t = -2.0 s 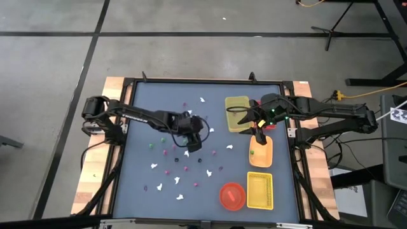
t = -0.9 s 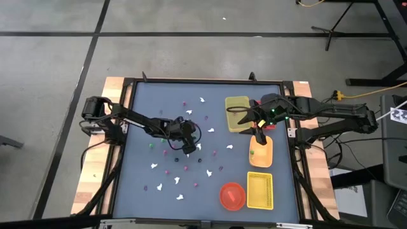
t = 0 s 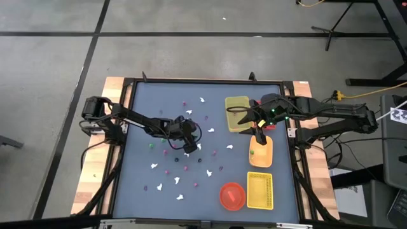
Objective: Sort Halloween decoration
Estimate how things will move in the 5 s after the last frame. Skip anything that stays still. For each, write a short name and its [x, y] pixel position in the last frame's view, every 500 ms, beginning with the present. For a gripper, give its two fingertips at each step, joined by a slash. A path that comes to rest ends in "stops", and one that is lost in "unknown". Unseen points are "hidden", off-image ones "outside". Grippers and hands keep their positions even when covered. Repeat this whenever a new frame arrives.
robot's left gripper: [196, 132]/[198, 137] [195, 134]/[197, 139] [195, 134]/[197, 138] [196, 135]/[196, 137] [203, 134]/[203, 134] [222, 124]/[223, 126] [229, 120]/[229, 121] stops
robot's right gripper: [239, 133]/[238, 124] [239, 133]/[238, 124] [239, 133]/[238, 124] [239, 133]/[238, 124] [239, 133]/[238, 125] [235, 125]/[234, 115] [230, 125]/[230, 116] [227, 127]/[226, 118] [226, 126]/[226, 120] stops

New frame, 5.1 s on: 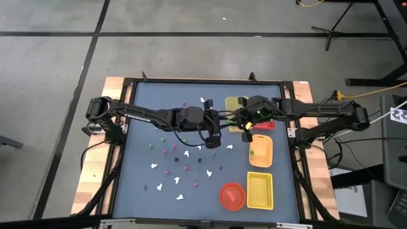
green plastic decoration: [231, 122] hidden [258, 140] [259, 141] [240, 158] [239, 160] [239, 160] [239, 160] hidden hidden hidden
green plastic decoration: [252, 152] [252, 152] [252, 152] [252, 152] [256, 143] hidden hidden hidden hidden hidden hidden
robot's left gripper: [230, 120]/[231, 125] [230, 119]/[231, 126] [230, 119]/[231, 126] [230, 119]/[231, 126] [228, 117]/[230, 124] [209, 119]/[210, 126] [202, 130]/[202, 137] stops
robot's right gripper: [228, 125]/[228, 123] [251, 134]/[251, 133] [261, 145]/[261, 144] [262, 146]/[262, 144] [262, 148]/[261, 142] [244, 142]/[244, 136] [241, 142]/[240, 136] [242, 153]/[241, 146] [238, 163]/[238, 157] stops

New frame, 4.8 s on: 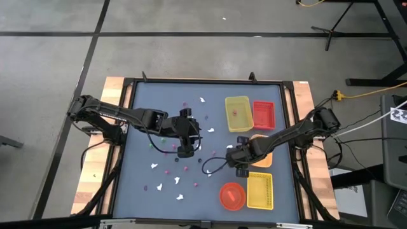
robot's right gripper: [236, 162]/[236, 156] [237, 161]/[237, 155] [238, 161]/[238, 154] [237, 160]/[238, 155] [237, 160]/[237, 158] [236, 160]/[236, 158] [246, 156]/[246, 154] [258, 152]/[258, 150] [258, 154]/[258, 147] [249, 155]/[247, 147] [226, 157]/[223, 149]

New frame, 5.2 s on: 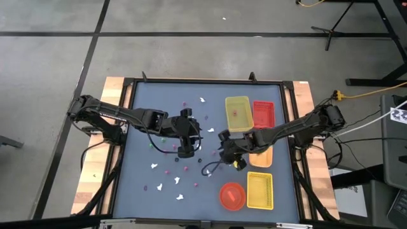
robot's left gripper: [203, 131]/[203, 138] [203, 131]/[203, 138] [203, 131]/[204, 138] [203, 131]/[204, 138] [203, 131]/[204, 138] [203, 131]/[204, 138] [203, 131]/[203, 138] [203, 131]/[203, 138] [202, 131]/[202, 138] [201, 142]/[201, 148] [200, 155]/[200, 161]
robot's right gripper: [222, 157]/[219, 150] [216, 157]/[213, 150] [215, 158]/[211, 151] [214, 156]/[211, 150] [213, 154]/[212, 152] [213, 153]/[212, 151] [218, 147]/[217, 145] [231, 120]/[231, 119] [236, 112]/[236, 109] [236, 114]/[236, 107] [235, 116]/[235, 110]

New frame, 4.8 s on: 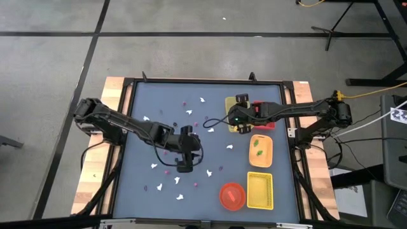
small black decoration: [200, 160] hidden hidden hidden hidden hidden hidden hidden hidden [219, 134] [219, 134]
robot's left gripper: [199, 150]/[199, 157] [203, 157]/[203, 163] [203, 156]/[204, 162] [202, 157]/[204, 163] [200, 158]/[202, 164] [201, 160]/[201, 163] [201, 161]/[201, 162] [206, 156]/[206, 157] [215, 138]/[215, 139] [219, 135]/[220, 136] [219, 134]/[220, 136]
robot's right gripper: [236, 114]/[235, 108] [235, 118]/[234, 112] [235, 118]/[234, 112] [234, 118]/[233, 112] [233, 119]/[233, 112] [233, 119]/[233, 112] [233, 119]/[233, 112] [232, 122]/[231, 116] [225, 138]/[222, 131] [221, 141]/[218, 135] [219, 141]/[216, 134]

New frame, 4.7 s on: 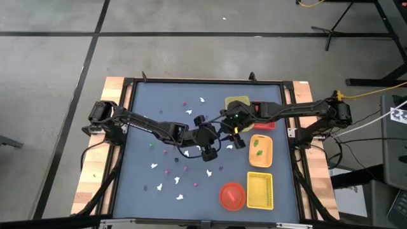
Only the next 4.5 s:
robot's left gripper: [219, 135]/[220, 136] [219, 134]/[220, 136] [219, 135]/[219, 136] [219, 136]/[220, 137] [218, 133]/[220, 139] [218, 133]/[220, 140] [218, 135]/[220, 142] [219, 142]/[219, 150] stops
robot's right gripper: [220, 141]/[217, 135] [219, 141]/[216, 135] [218, 139]/[218, 137] [218, 138]/[218, 137] [223, 132]/[222, 131] [244, 115]/[244, 114] [257, 117]/[257, 116] [260, 113]/[260, 112] [263, 114]/[263, 113] [262, 116]/[263, 111]

